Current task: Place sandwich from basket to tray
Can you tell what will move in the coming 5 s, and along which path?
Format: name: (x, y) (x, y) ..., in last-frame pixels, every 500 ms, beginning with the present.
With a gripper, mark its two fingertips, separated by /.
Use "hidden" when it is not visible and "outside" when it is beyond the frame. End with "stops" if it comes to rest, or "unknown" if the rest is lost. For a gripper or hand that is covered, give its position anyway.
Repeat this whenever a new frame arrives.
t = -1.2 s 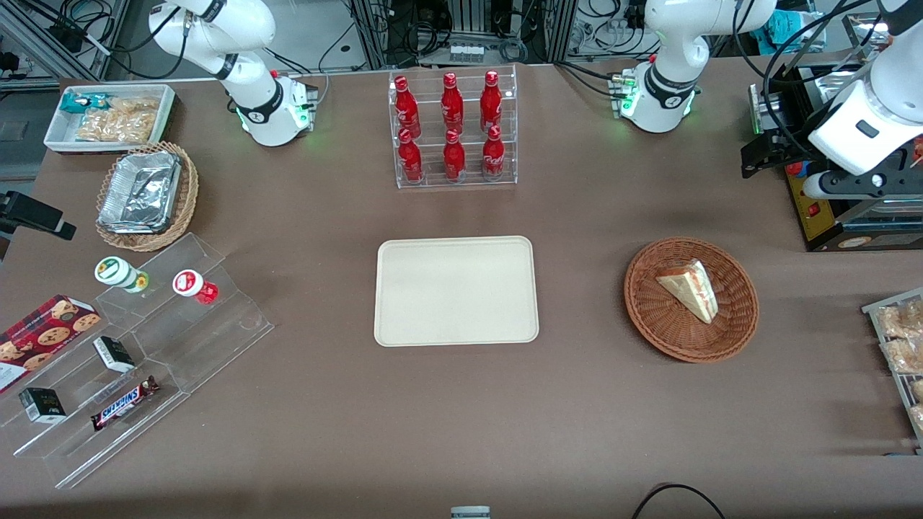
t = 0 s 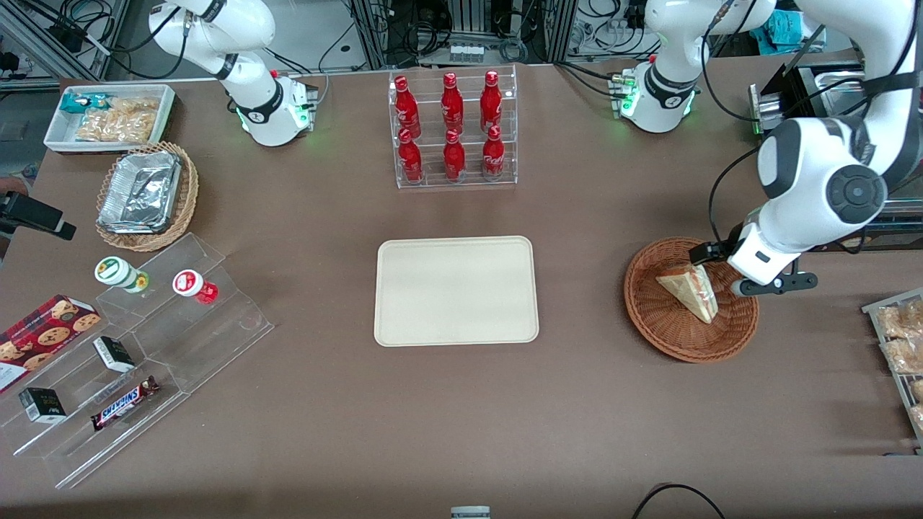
wrapped triangular sandwich: (691, 290) (691, 290) (691, 290) (691, 290) (648, 292) (552, 294) (475, 293) (454, 289) stops
gripper: (696, 261)/(740, 256) (692, 282)/(719, 255) (685, 294)/(699, 261) (680, 288)/(687, 273) (661, 274)/(667, 269) (541, 272)/(548, 270) (463, 275)/(470, 272) (451, 272)/(457, 270) (444, 276)/(467, 268) (443, 264)/(482, 248) (520, 278)/(558, 256)

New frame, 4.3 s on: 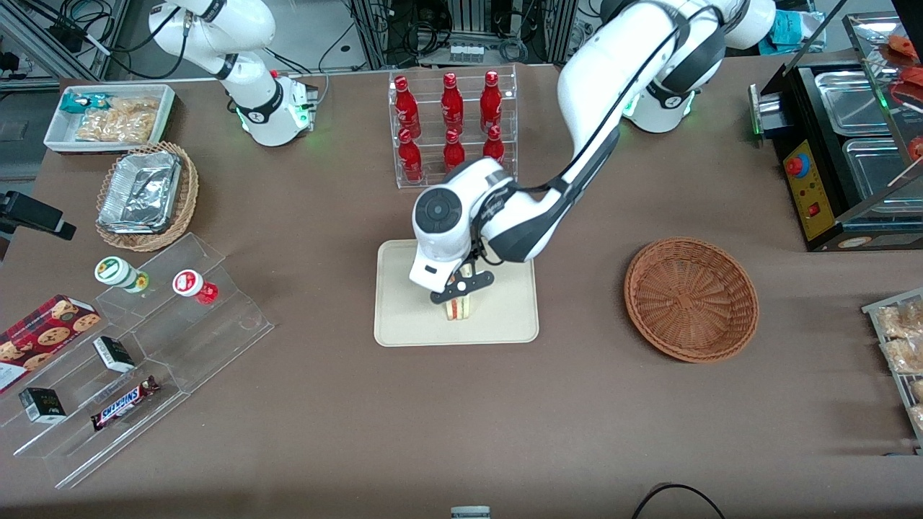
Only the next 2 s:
gripper: (435, 275)/(471, 261) (487, 270)/(526, 248) (582, 266)/(626, 248) (646, 213)/(696, 206) (721, 184)/(776, 188)

